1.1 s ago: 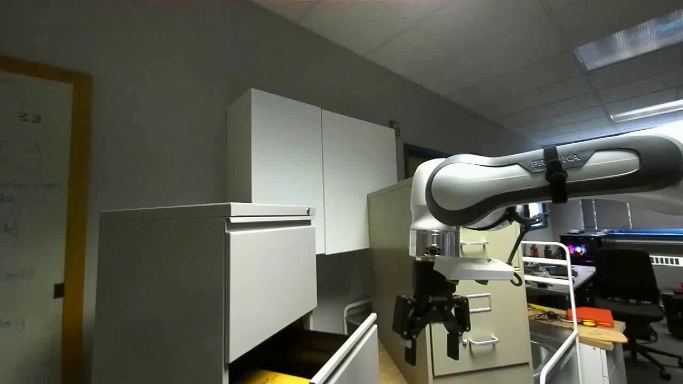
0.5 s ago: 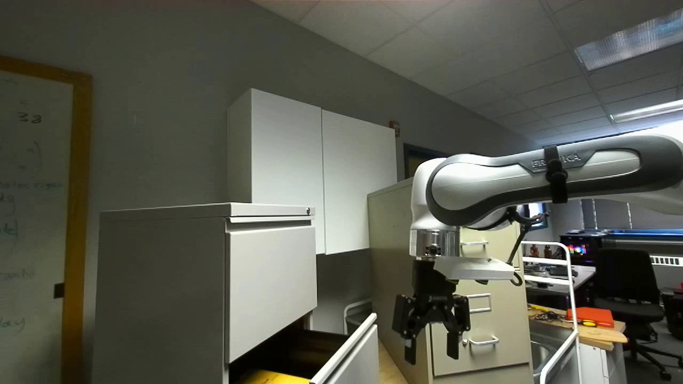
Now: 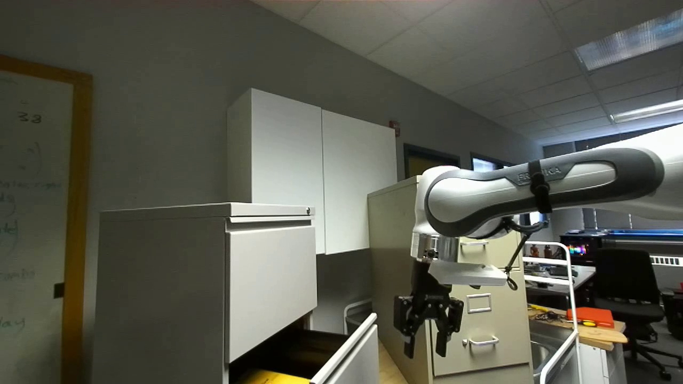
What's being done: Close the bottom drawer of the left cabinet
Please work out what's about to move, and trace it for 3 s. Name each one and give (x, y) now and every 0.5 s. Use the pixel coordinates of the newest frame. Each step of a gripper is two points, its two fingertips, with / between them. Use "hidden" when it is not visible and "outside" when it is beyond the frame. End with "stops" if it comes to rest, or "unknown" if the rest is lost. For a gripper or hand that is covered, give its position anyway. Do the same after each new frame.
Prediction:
light gray cabinet drawer: (320, 361) (320, 361) (320, 361) (319, 361) (310, 361) (298, 361) (284, 362)
gripper: (440, 353)/(410, 355) (414, 361)/(407, 360) (394, 372)/(392, 371) (360, 348)/(359, 347) (341, 344)/(340, 344) (318, 341)/(318, 340) (299, 338)/(299, 338)

